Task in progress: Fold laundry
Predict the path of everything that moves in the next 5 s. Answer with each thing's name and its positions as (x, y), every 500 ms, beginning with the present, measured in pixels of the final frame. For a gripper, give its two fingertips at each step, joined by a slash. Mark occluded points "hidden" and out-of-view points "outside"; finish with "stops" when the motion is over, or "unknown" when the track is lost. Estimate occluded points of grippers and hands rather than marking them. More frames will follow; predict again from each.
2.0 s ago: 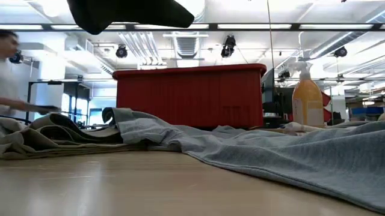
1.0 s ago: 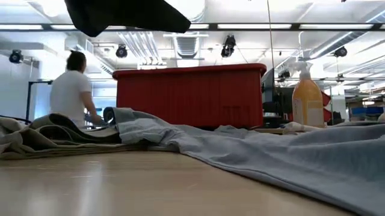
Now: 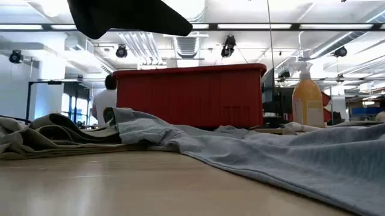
grey t-shirt: (285, 154) (285, 154) (290, 123) (268, 107) (235, 114) (214, 124) (206, 126) (205, 128) (205, 129) (220, 130) (250, 137)
folded khaki and dark clothes: (65, 138) (65, 138) (65, 138) (65, 138) (65, 138) (65, 138) (65, 138) (65, 138) (65, 138) (62, 138) (52, 138)
left gripper: (190, 30)/(201, 0) (188, 31)/(200, 0) (187, 12)/(197, 0) outside (164, 7)/(177, 0) (165, 13)/(180, 0) (165, 20)/(183, 1) (164, 30)/(184, 9) (167, 56)/(186, 30) (153, 78)/(170, 35) (128, 71)/(143, 10)
right gripper: outside outside outside (262, 29)/(269, 29) (245, 59)/(250, 59) (227, 91)/(231, 91) (214, 93)/(218, 94) (222, 79)/(227, 80) (248, 90)/(255, 91) (260, 128)/(269, 129) (293, 100)/(310, 109)

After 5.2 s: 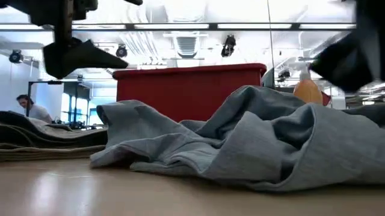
left gripper: (127, 65)/(141, 2) (137, 95)/(161, 52) (141, 101)/(159, 52) (143, 100)/(165, 51) (148, 94)/(173, 48) (158, 98)/(183, 59) (171, 109)/(194, 79) (183, 121)/(205, 100) (195, 112)/(211, 103) (203, 118)/(214, 112) (208, 110)/(219, 98)
right gripper: (310, 67)/(332, 84) (274, 43)/(280, 74) (276, 99)/(286, 109) (234, 80)/(240, 86) (205, 86)/(210, 88) (226, 100)/(233, 100) (274, 109)/(284, 110) (321, 117)/(334, 119) (329, 119)/(344, 121) (331, 120)/(339, 121) (331, 120)/(339, 121)

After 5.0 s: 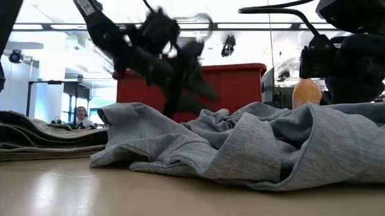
grey t-shirt: (256, 146) (256, 146) (256, 146) (256, 146) (256, 146) (256, 146) (257, 142) (256, 141) (256, 140) (257, 136) (257, 136)
left gripper: (208, 110)/(219, 98) (195, 122)/(210, 112) (204, 117)/(215, 112) (204, 113)/(218, 105) (196, 129)/(214, 115) (208, 116)/(212, 113) (216, 89)/(219, 86) (210, 95)/(214, 92) (205, 100)/(209, 98) stops
right gripper: (331, 120)/(339, 121) (331, 120)/(339, 121) (331, 119)/(339, 120) (331, 118)/(339, 119) (331, 118)/(338, 119) (327, 113)/(334, 114) (314, 102)/(320, 104) (297, 109)/(303, 110) (280, 116)/(286, 117) (253, 92)/(289, 86) (254, 92)/(295, 91)

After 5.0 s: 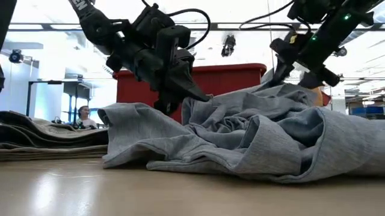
grey t-shirt: (257, 136) (256, 140) (256, 140) (256, 142) (255, 135) (254, 128) (254, 121) (258, 121) (261, 120) (264, 122) (266, 125)
left gripper: (206, 101)/(209, 98) (206, 101)/(210, 99) (207, 103)/(211, 101) (199, 112)/(203, 110) (198, 93)/(201, 91) (196, 74)/(199, 72) (194, 55)/(197, 53) (189, 66)/(192, 63) (183, 76)/(186, 74) (189, 75)/(193, 68) (217, 70)/(225, 53)
right gripper: (254, 92)/(295, 91) (279, 109)/(301, 110) (284, 98)/(295, 97) (276, 120)/(282, 121) (272, 89)/(278, 91) (269, 58)/(274, 60) (265, 27)/(269, 29) (285, 25)/(290, 27) (305, 24)/(310, 25) (315, 25)/(320, 26) (310, 25)/(315, 26)

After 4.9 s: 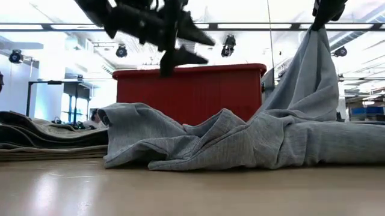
grey t-shirt: (266, 126) (268, 123) (274, 118) (262, 130) (251, 140) (245, 141) (238, 144) (231, 148) (231, 148) (236, 144) (241, 138)
left gripper: (208, 62)/(214, 44) (256, 103)/(268, 92) (276, 116)/(295, 106) (277, 122)/(291, 115) (276, 127)/(286, 122) (265, 129)/(275, 124) (264, 129)/(274, 125) (266, 128)/(275, 124) (266, 128)/(276, 124) (265, 128)/(275, 124) (262, 128)/(271, 124)
right gripper: (312, 29)/(317, 30) (301, 8)/(307, 10) outside outside outside (274, 90)/(285, 86) (276, 98)/(289, 98) (278, 107)/(295, 112) (285, 105)/(293, 108) (300, 79)/(308, 81) (322, 66)/(330, 67)

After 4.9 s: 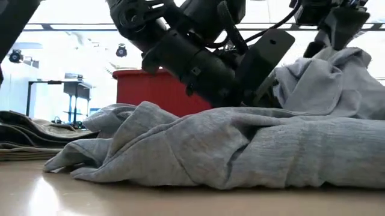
grey t-shirt: (242, 137) (238, 141) (233, 145) (233, 145) (236, 136) (247, 126) (239, 131) (233, 134) (234, 131) (232, 134) (232, 136)
left gripper: (262, 128)/(271, 124) (261, 129)/(271, 124) (261, 129)/(271, 125) (258, 129)/(271, 124) (254, 130)/(273, 122) (232, 111)/(256, 101) (203, 81)/(217, 69) (177, 53)/(182, 40) (189, 90)/(207, 65) (200, 98)/(226, 89) (206, 96)/(222, 94)
right gripper: (320, 60)/(328, 62) (328, 88)/(338, 90) (337, 117)/(348, 118) (341, 112)/(352, 113) (338, 65)/(346, 66) (302, 37)/(309, 39) (263, 49)/(270, 50) (223, 57)/(229, 58) (207, 50)/(213, 52) (206, 52)/(213, 54) (205, 62)/(212, 65)

